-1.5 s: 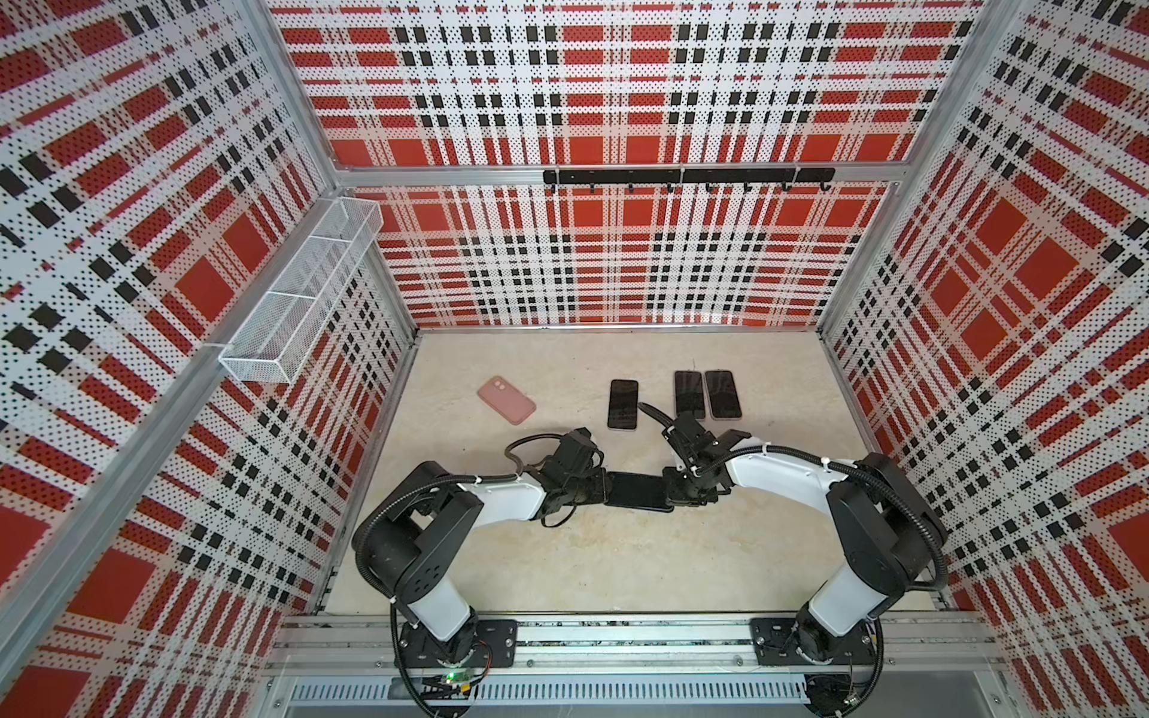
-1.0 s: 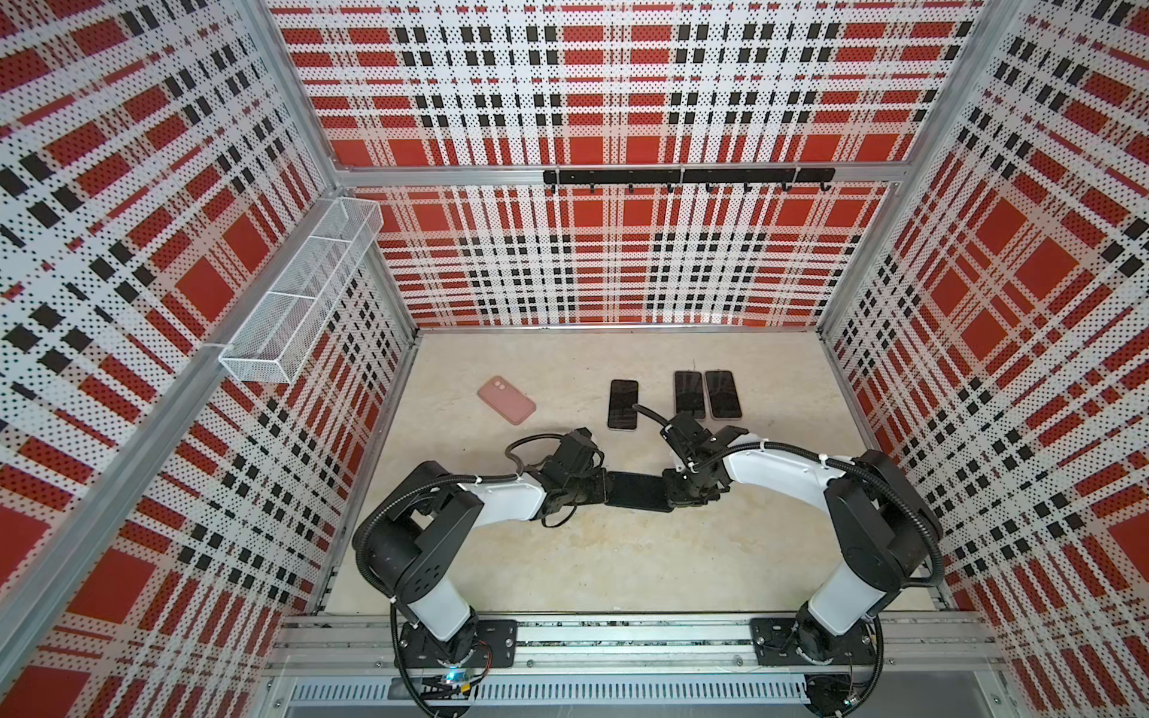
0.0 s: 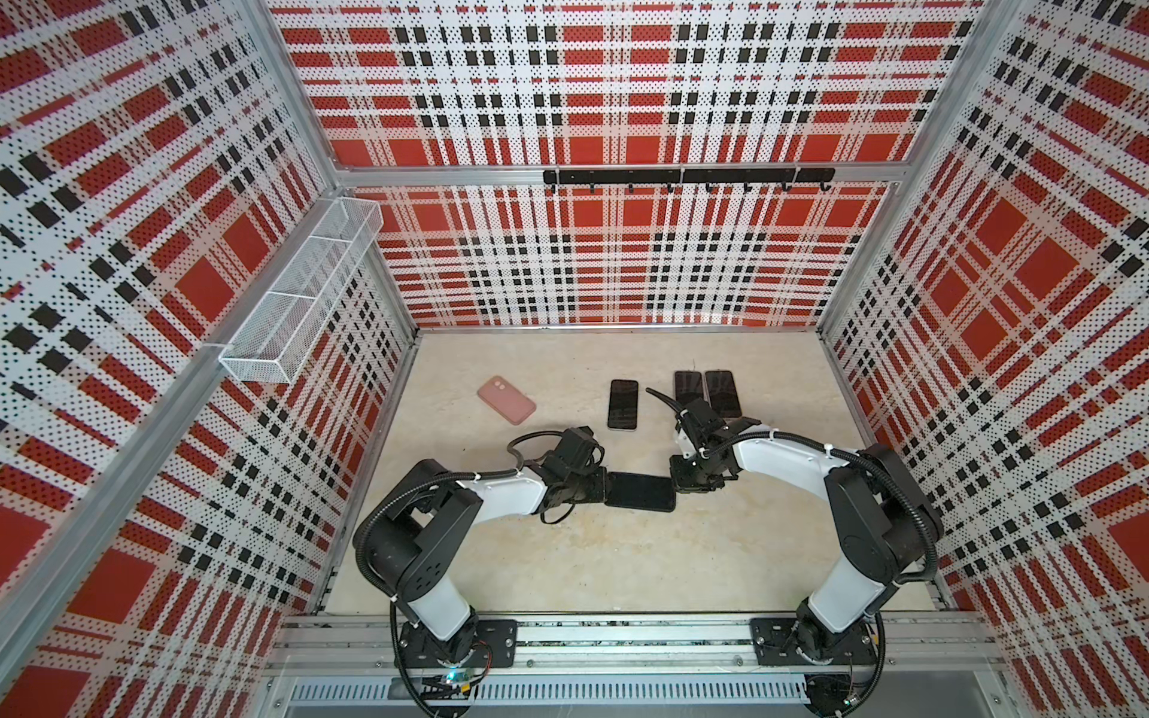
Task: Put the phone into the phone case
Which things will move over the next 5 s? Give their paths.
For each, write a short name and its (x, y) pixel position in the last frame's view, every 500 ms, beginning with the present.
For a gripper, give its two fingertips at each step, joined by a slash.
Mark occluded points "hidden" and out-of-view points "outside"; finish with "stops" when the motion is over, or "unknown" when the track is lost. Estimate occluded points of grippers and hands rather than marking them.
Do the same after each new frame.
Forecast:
robot's left gripper: (601, 487)/(610, 487) (603, 484)/(611, 483) (605, 484)/(613, 484) (606, 483)/(613, 483) (606, 483)/(613, 483) (606, 483)/(613, 482) (597, 472)/(615, 472) (556, 483)/(585, 478) (549, 484)/(579, 478) (547, 482)/(577, 477) (540, 467)/(571, 461)
robot's right gripper: (674, 488)/(680, 488) (671, 484)/(676, 484) (672, 485)/(676, 484) (672, 491)/(675, 490) (671, 484)/(679, 482) (666, 482)/(677, 480) (663, 479)/(679, 472) (650, 496)/(669, 459) (649, 518)/(658, 478) (649, 515)/(659, 483) (653, 497)/(673, 471)

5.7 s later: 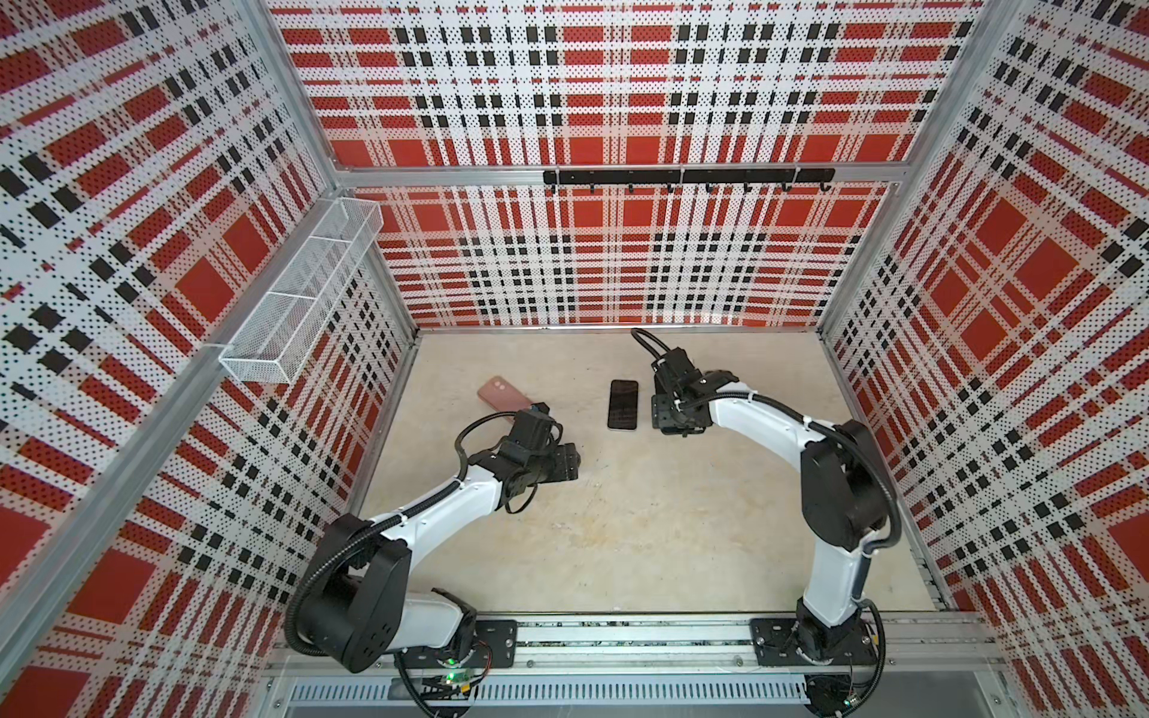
phone in black case: (677, 415) (660, 404) stops
pink phone case: (506, 398) (506, 398) (506, 398) (506, 398) hidden hidden hidden hidden (540, 443) (581, 483) (608, 508)
robot's left gripper: (549, 462)/(579, 459) (547, 461)/(577, 458) (546, 460)/(576, 457) (543, 458)/(575, 454) (528, 410)/(556, 410) (527, 406)/(554, 413) (513, 411)/(534, 415) (527, 413)/(533, 414) (560, 429)/(561, 429) (617, 492)/(618, 492) (646, 502)/(651, 502)
robot's right gripper: (659, 415)/(691, 414) (644, 403)/(674, 406) (642, 405)/(676, 408) (644, 394)/(681, 397) (670, 433)/(708, 431) (690, 478)/(725, 475) (693, 479)/(728, 476) (699, 477)/(733, 476) (714, 452)/(746, 454) stops

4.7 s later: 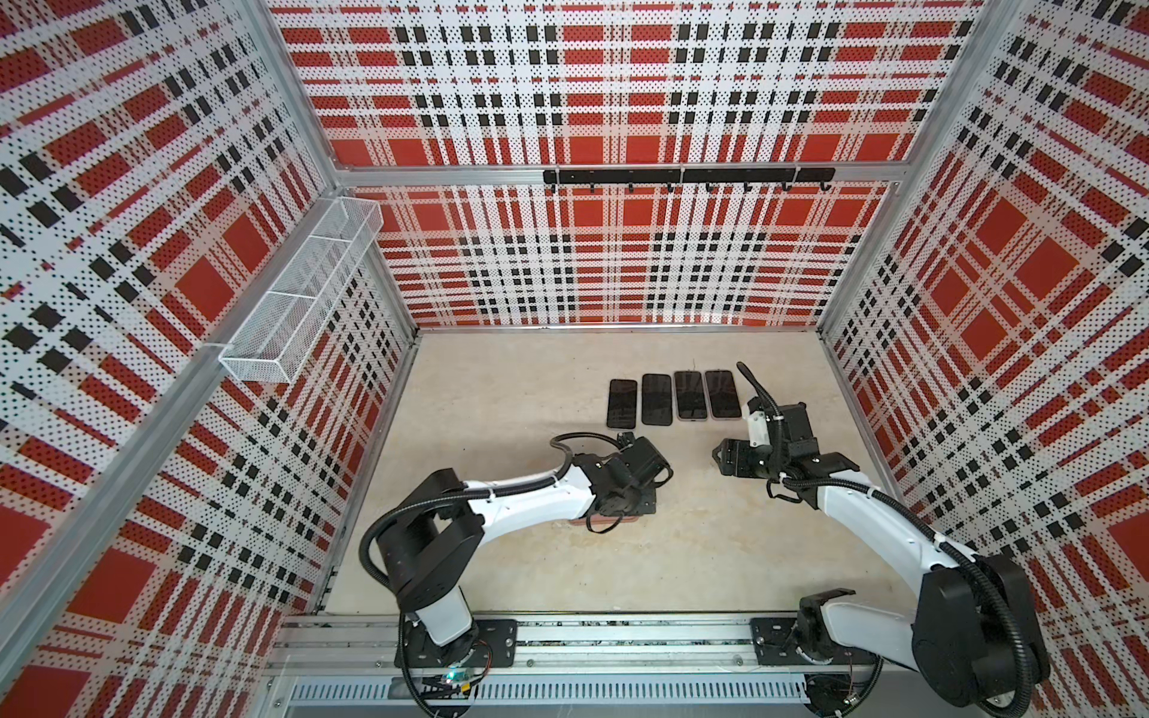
black phone: (623, 404) (623, 404) (623, 404) (623, 404) (623, 404) (621, 406) (611, 420) (594, 438) (598, 441) stops
robot's left gripper: (638, 499)/(639, 499) (642, 502)/(662, 502) (618, 403)/(660, 402) (604, 390)/(641, 395) (603, 402)/(640, 409) (610, 402)/(638, 407) (593, 420)/(622, 422) (581, 437)/(606, 422) (585, 450)/(595, 423) stops
robot's right gripper: (715, 454)/(745, 456) (713, 455)/(745, 457) (719, 465)/(755, 468) (724, 474)/(759, 477) (724, 476)/(759, 480) (724, 476)/(758, 480) (710, 471)/(739, 473) (644, 461)/(667, 457) (598, 451)/(615, 447) (597, 441)/(605, 440) (602, 442)/(605, 442)

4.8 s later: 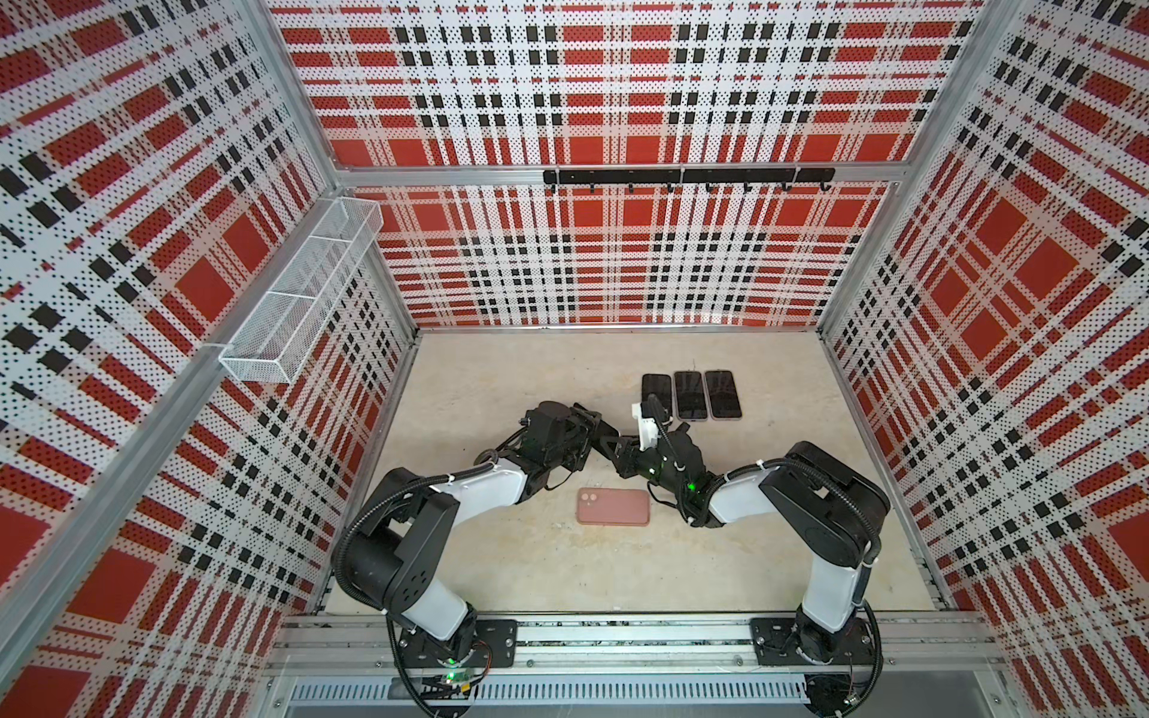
black phone: (603, 436) (603, 434) (614, 424) (670, 447) (670, 499) (652, 501) (644, 501) (637, 502) (628, 503) stops
robot's left gripper: (591, 443)/(599, 416) (586, 444)/(598, 411) (556, 408)/(580, 380) (554, 432)/(581, 424) (566, 474)/(586, 473) (570, 506)/(588, 504) (574, 505)/(589, 503) (580, 510)/(594, 507) (586, 512)/(600, 508) stops
robot's right gripper: (600, 441)/(605, 440) (601, 440)/(603, 440) (623, 428)/(625, 428) (677, 449)/(680, 449) (684, 497)/(686, 497) (666, 500)/(668, 501) (663, 500)/(665, 501) (658, 502)/(660, 503) (640, 504)/(642, 505) (635, 503)/(637, 505) (639, 500)/(645, 501)

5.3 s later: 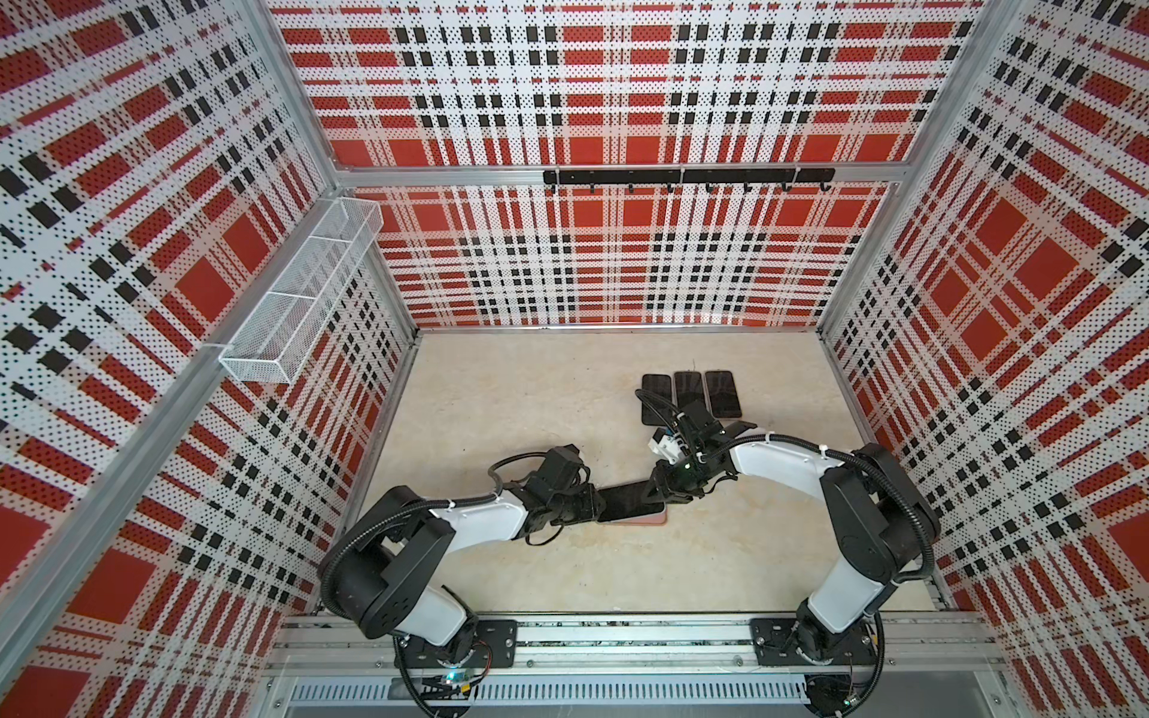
robot's right gripper: (644, 501)/(653, 502) (656, 510)/(673, 511) (658, 515)/(674, 516) (655, 516)/(674, 517) (655, 505)/(679, 504) (677, 512)/(691, 511) (682, 519)/(689, 520) (682, 522)/(683, 522) (683, 526)/(684, 526) (682, 528)/(684, 528) (683, 510)/(692, 510)

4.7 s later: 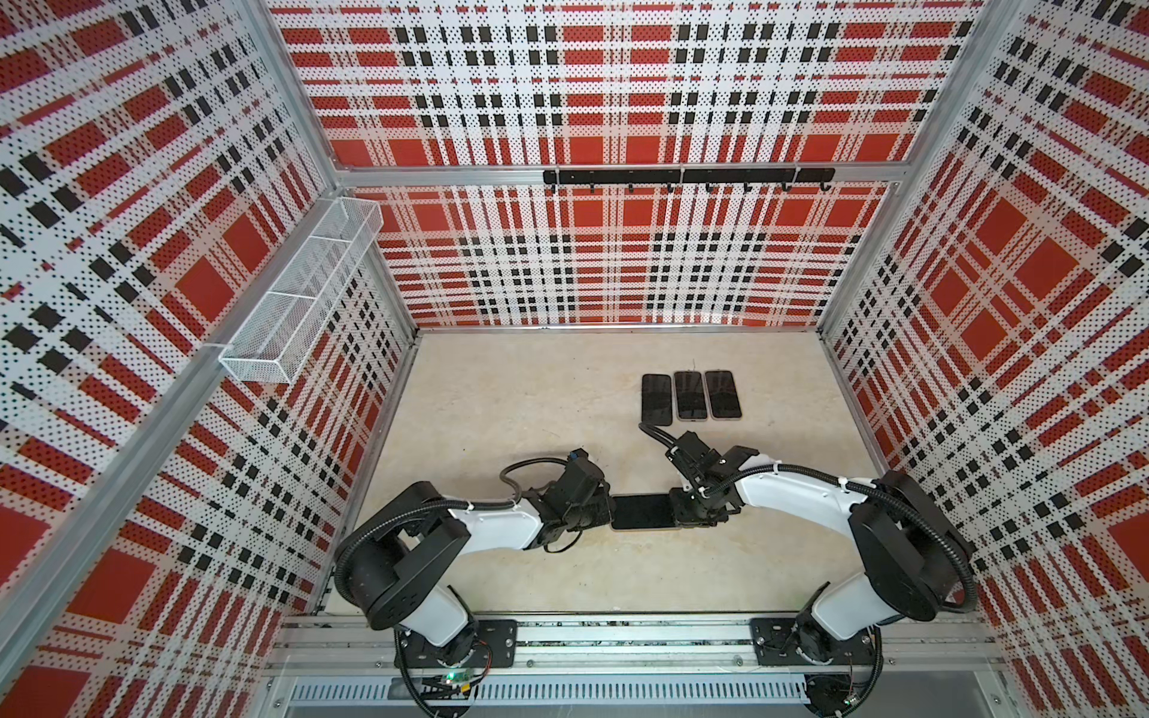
pink phone case: (646, 512) (646, 512) (646, 512) (646, 512) (646, 512) (646, 512) (646, 512) (646, 512) (645, 515) (630, 525) (619, 530)
black phone: (646, 512) (646, 512) (646, 512) (646, 512) (646, 512) (646, 512) (646, 512) (646, 512) (645, 515) (630, 524) (619, 528)
robot's left gripper: (610, 509)/(615, 507) (607, 507)/(613, 506) (607, 507)/(613, 506) (607, 508)/(613, 506) (607, 507)/(613, 506) (606, 507)/(613, 506) (603, 507)/(609, 505) (594, 508)/(606, 505) (603, 548)/(612, 546) (603, 540)/(611, 538) (590, 527)/(613, 521)
robot's right gripper: (679, 524)/(684, 524) (682, 497)/(690, 497) (681, 501)/(687, 501) (676, 501)/(681, 500) (678, 505)/(681, 505) (673, 500)/(683, 498) (674, 497)/(682, 495) (672, 483)/(676, 482) (672, 490)/(675, 490) (656, 534)/(659, 533) (649, 523)/(656, 523)

